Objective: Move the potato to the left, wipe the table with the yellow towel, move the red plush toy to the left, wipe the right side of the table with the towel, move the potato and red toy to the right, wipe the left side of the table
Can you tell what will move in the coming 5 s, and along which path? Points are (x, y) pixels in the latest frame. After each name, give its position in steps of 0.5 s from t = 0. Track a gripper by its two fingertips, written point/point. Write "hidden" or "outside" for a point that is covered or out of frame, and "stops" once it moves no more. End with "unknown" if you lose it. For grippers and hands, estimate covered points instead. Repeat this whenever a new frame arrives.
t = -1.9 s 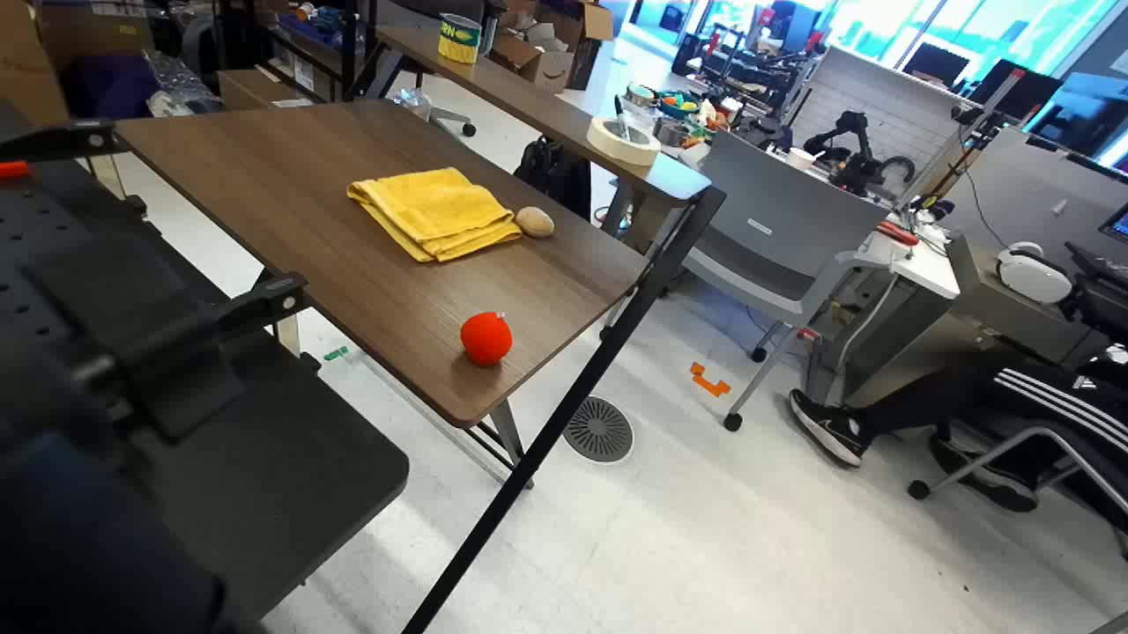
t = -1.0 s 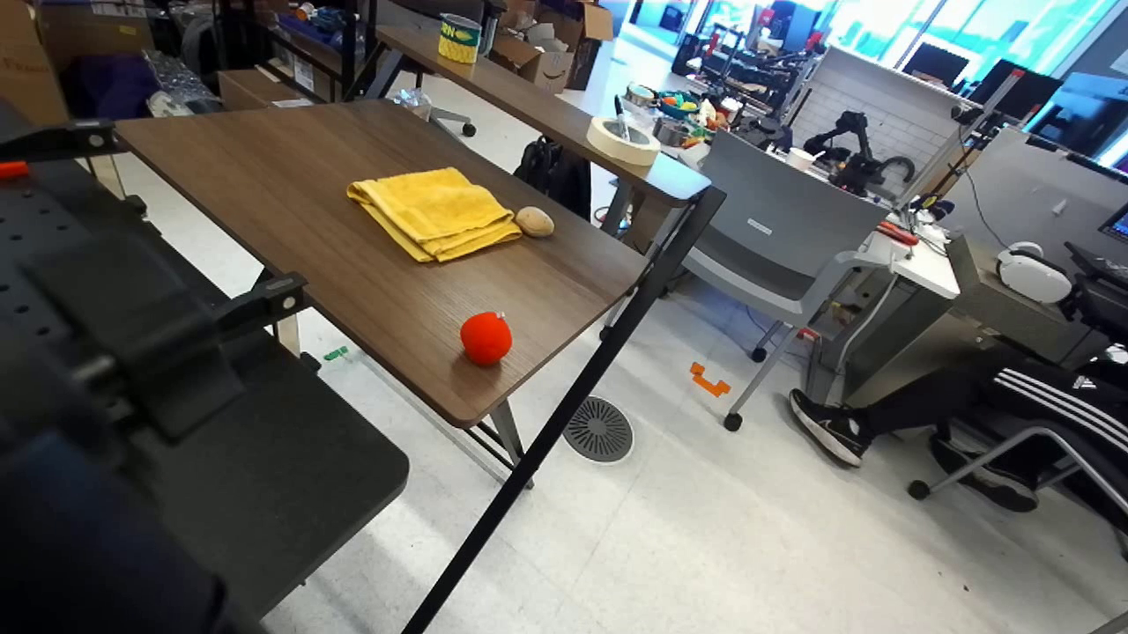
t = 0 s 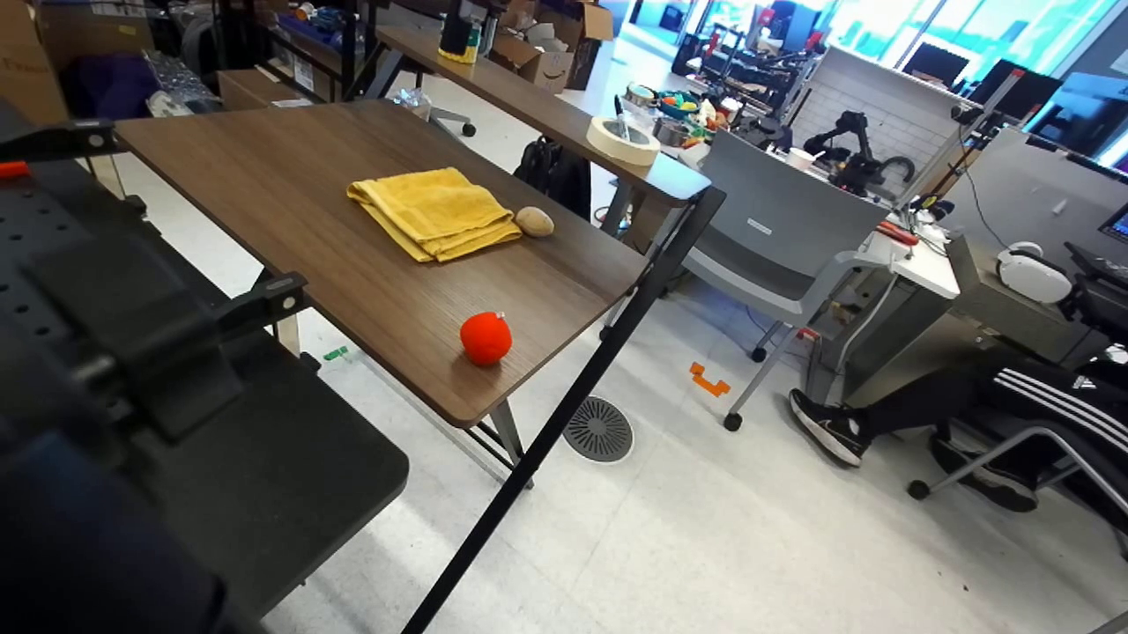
tan potato: (534, 222) (534, 222) (534, 222) (534, 222) (534, 222) (534, 222) (534, 222) (534, 222) (507, 166) (477, 106) (437, 77)
gripper: (456, 46)/(385, 3) (467, 57)/(402, 18) (490, 166)/(447, 132) (493, 161)/(450, 128) (522, 152)/(483, 120) (550, 181)/(518, 152) (561, 212)/(533, 184) (549, 225)/(526, 194) (539, 226)/(529, 210) (515, 138)/(508, 131) (411, 48)/(402, 42)

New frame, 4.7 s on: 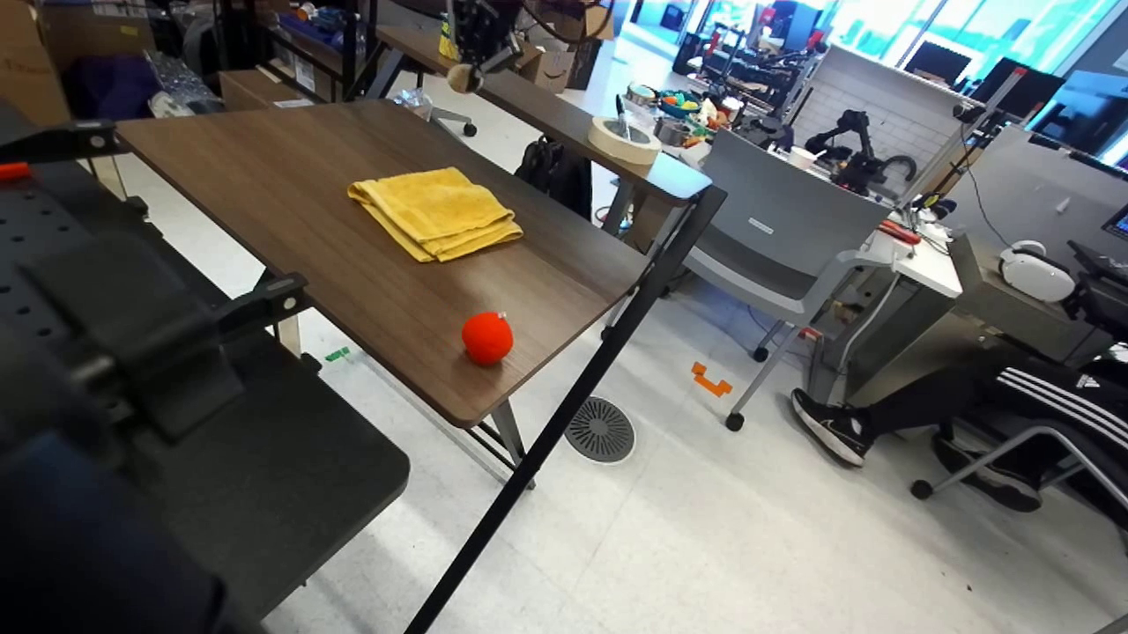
tan potato: (463, 77) (414, 77) (364, 77) (385, 108) (401, 119) (403, 108) (400, 109) (385, 115) stops
gripper: (472, 87)/(465, 80) (387, 48)/(377, 43) (366, 80)/(354, 76) (404, 128)/(396, 124) (404, 122)/(396, 119) (420, 106)/(412, 105) (417, 106)/(409, 105) (398, 114)/(391, 112) (391, 127)/(368, 121) (425, 113)/(385, 102) (478, 131)/(431, 107)

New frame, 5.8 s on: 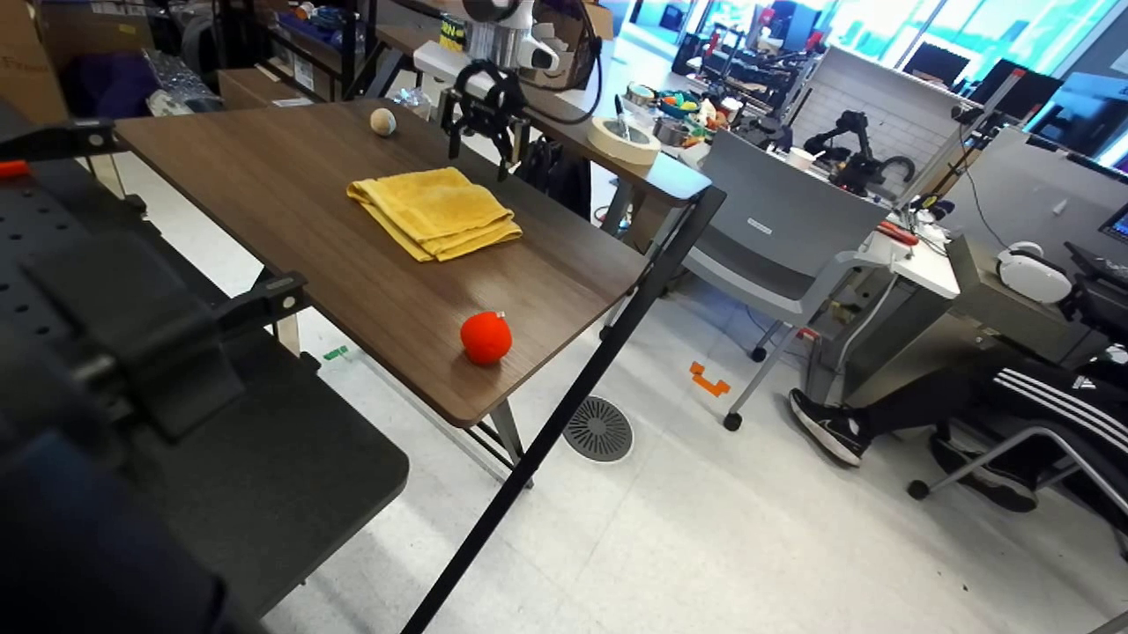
folded yellow towel: (434, 213) (434, 213) (434, 213) (434, 213) (436, 214) (439, 214) (456, 219) (515, 236) (535, 241) (491, 228) (411, 217)
gripper: (502, 176)/(458, 156) (500, 182)/(455, 167) (495, 131)/(445, 119) (489, 126)/(433, 113) (478, 146)/(423, 132) (466, 224)/(411, 211) (471, 227)/(417, 214) (523, 261)/(482, 237) (553, 273)/(519, 245) (512, 256)/(470, 233) (445, 236)/(388, 221)

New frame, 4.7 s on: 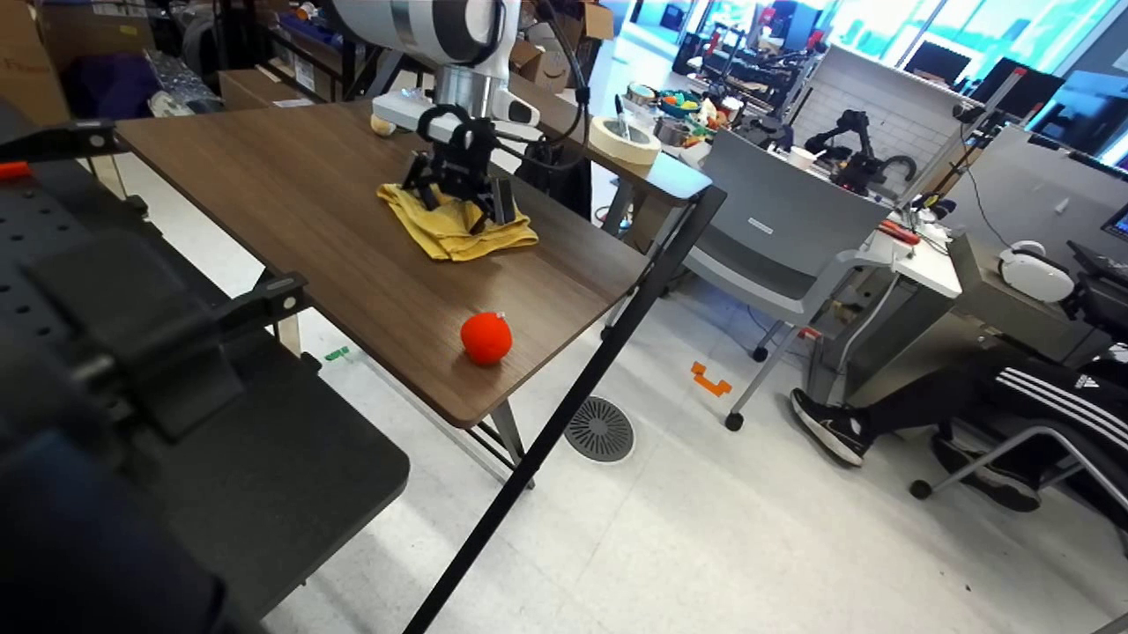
folded yellow towel: (457, 218) (370, 215) (340, 220) (328, 202) (231, 160) (320, 197) (409, 233) (338, 179) (414, 208) (488, 236) (502, 235)
gripper: (479, 243)/(429, 225) (412, 235)/(348, 222) (386, 238)/(317, 227) (373, 222)/(306, 207) (286, 177)/(211, 167) (346, 198)/(279, 185) (455, 265)/(397, 242) (374, 203)/(314, 182) (400, 198)/(348, 173) (515, 274)/(473, 235) (518, 239)/(476, 202)

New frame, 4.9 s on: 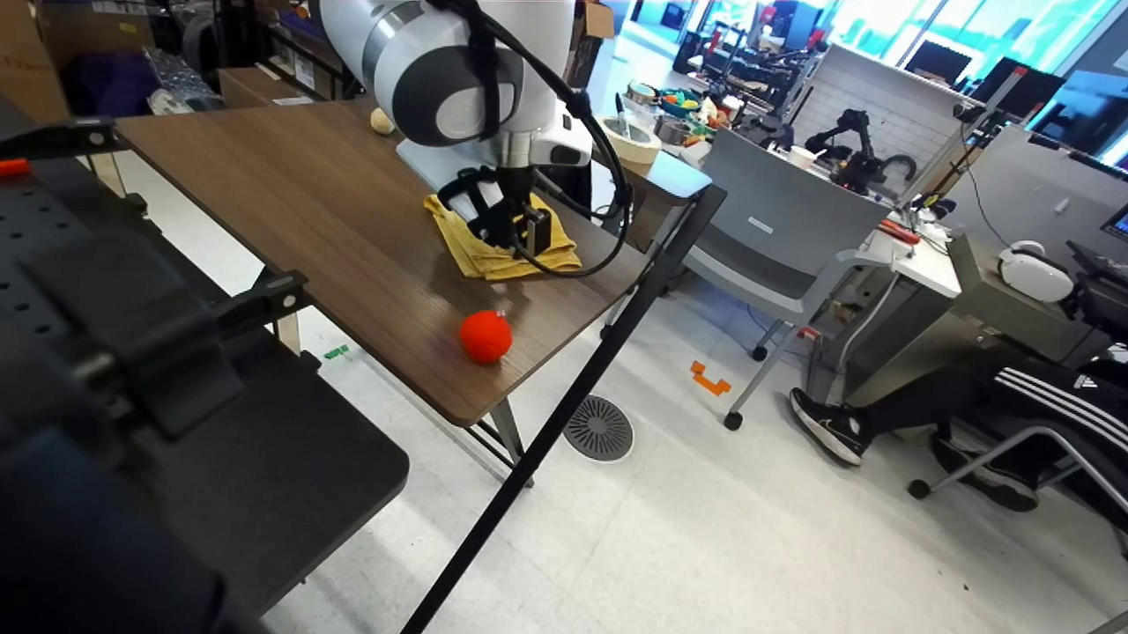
folded yellow towel: (502, 236) (502, 233) (492, 232) (484, 233) (480, 228) (445, 204) (436, 210) (506, 264) (413, 227) (326, 183) (351, 166)
gripper: (519, 253)/(477, 215) (535, 253)/(494, 218) (544, 279)/(506, 241) (512, 269)/(472, 233) (520, 270)/(481, 234) (467, 232)/(425, 201) (475, 241)/(429, 215) (548, 288)/(501, 261) (461, 253)/(406, 235) (362, 196)/(298, 182) (415, 176)/(359, 156)

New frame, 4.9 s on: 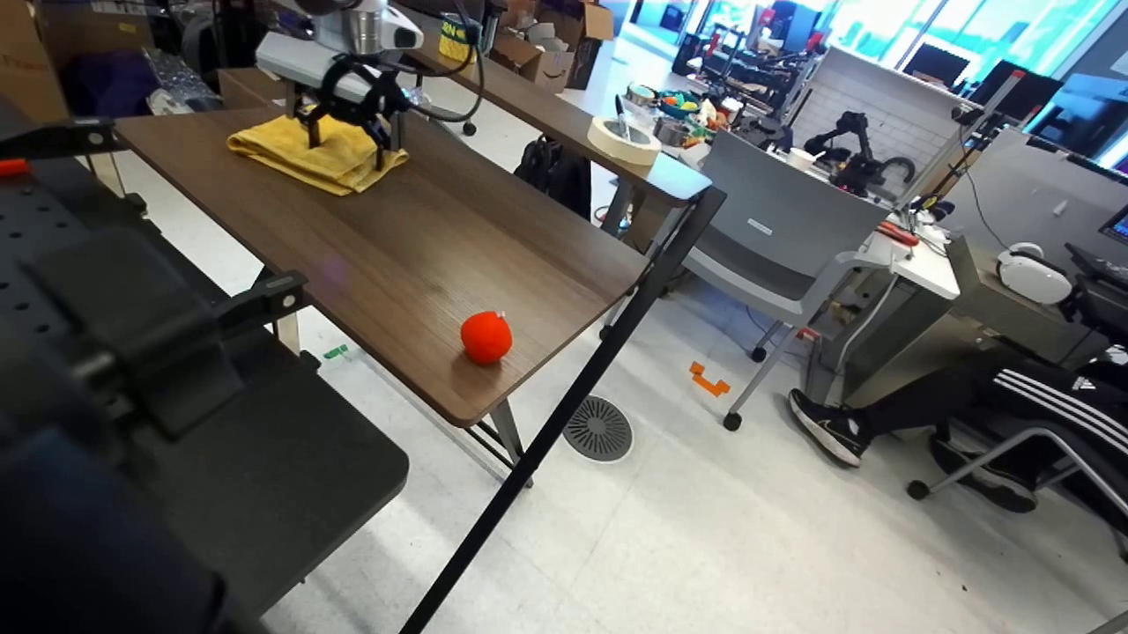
folded yellow towel: (317, 151) (444, 206) (446, 217) (338, 173) (279, 157) (337, 172) (396, 187) (451, 201) stops
gripper: (383, 163)/(323, 145) (510, 230)/(461, 203) (499, 248)/(447, 223) (393, 202)/(331, 187) (346, 181)/(280, 171) (487, 250)/(428, 238) (527, 260)/(475, 239) (495, 175)/(441, 155) (521, 129)/(462, 110) (549, 153)/(488, 134) (491, 230)/(421, 202)

